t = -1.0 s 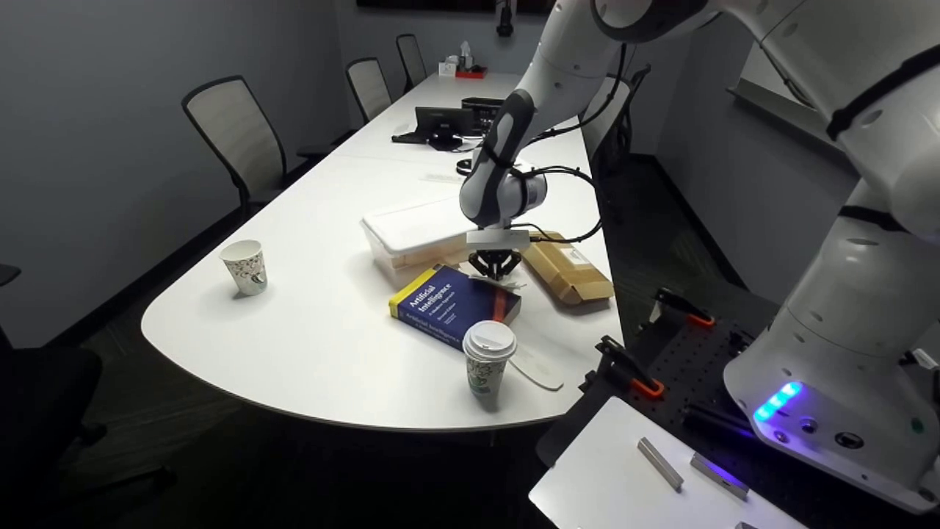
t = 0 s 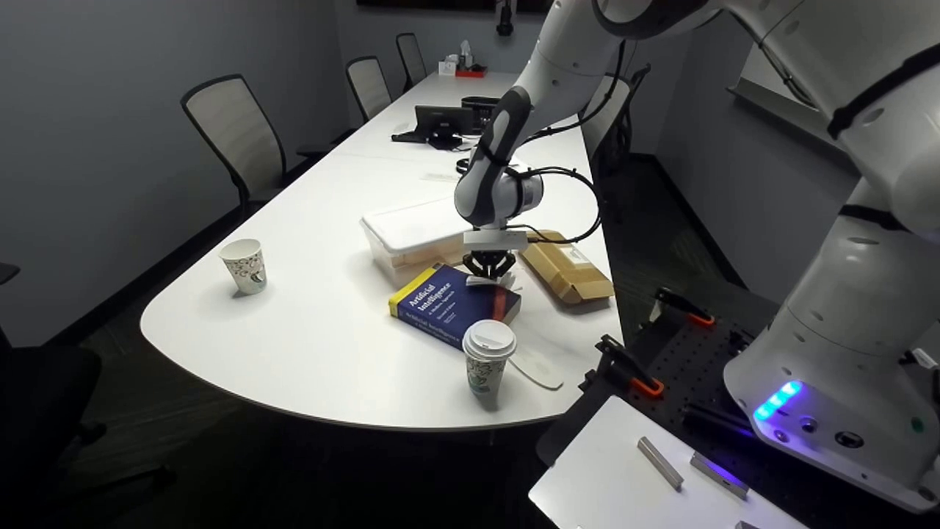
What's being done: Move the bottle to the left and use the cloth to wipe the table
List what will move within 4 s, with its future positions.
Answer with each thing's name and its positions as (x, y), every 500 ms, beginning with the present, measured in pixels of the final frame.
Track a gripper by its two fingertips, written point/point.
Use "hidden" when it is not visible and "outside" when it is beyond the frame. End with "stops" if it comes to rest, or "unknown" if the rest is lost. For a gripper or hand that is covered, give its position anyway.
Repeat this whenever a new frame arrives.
white paper cloth: (489, 281) (478, 272) (467, 264) (442, 256) (400, 267) (369, 306) (372, 344) stops
gripper: (490, 289)/(489, 289) (490, 282)/(489, 282) (475, 268)/(474, 268) (451, 257)/(450, 257) (410, 266)/(409, 266) (379, 306)/(378, 307) (390, 323)/(377, 330) (391, 300)/(360, 313) (403, 275)/(368, 287)

